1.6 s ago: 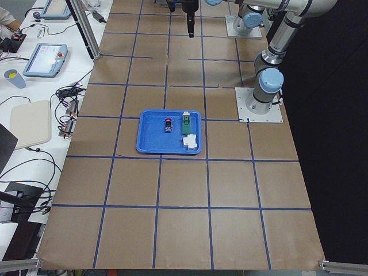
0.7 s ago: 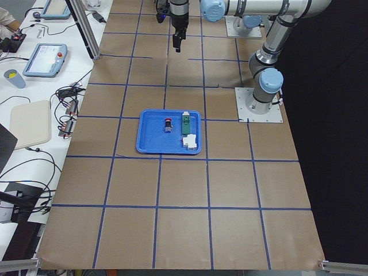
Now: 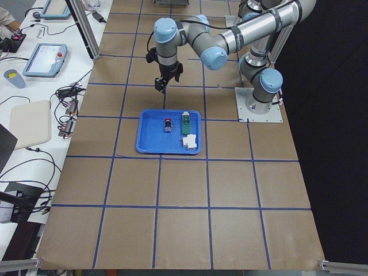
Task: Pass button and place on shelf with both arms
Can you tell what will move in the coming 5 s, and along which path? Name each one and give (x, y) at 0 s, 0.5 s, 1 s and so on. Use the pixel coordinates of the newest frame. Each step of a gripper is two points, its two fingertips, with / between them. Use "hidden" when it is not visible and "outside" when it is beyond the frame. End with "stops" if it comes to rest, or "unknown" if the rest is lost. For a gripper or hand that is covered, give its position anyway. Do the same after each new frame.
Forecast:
robot's left gripper: (164, 93)/(177, 82) (155, 113)/(171, 107) (155, 125)/(172, 124) (155, 129)/(171, 131) (157, 131)/(173, 133) (161, 130)/(176, 131) (162, 129)/(176, 130) (166, 129)/(173, 129) (163, 116)/(170, 117) (160, 89)/(167, 90) (161, 54)/(168, 55)

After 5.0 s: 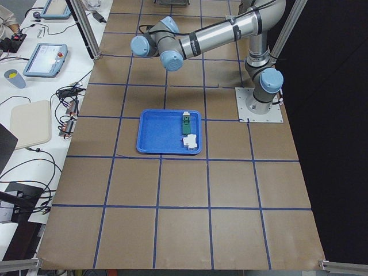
robot's left gripper: (162, 51)/(168, 52) (167, 21)/(174, 21) (168, 8)/(174, 8) (168, 7)/(174, 6) (168, 6)/(174, 6) stops
robot's right gripper: outside outside outside outside outside outside outside outside/(179, 1) (167, 2)/(177, 2) stops

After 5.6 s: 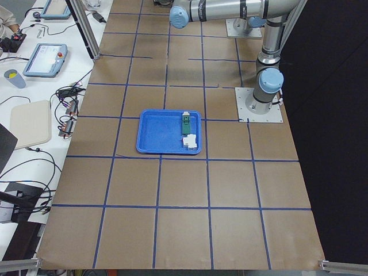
robot's left gripper: (163, 6)/(178, 4) (161, 9)/(176, 5) (162, 17)/(176, 10) (167, 24)/(180, 15) (171, 30)/(180, 19) (175, 30)/(181, 19) (176, 33)/(182, 21) (177, 36)/(182, 24) stops
robot's right gripper: (168, 1)/(173, 1) outside outside outside outside outside outside outside outside outside outside

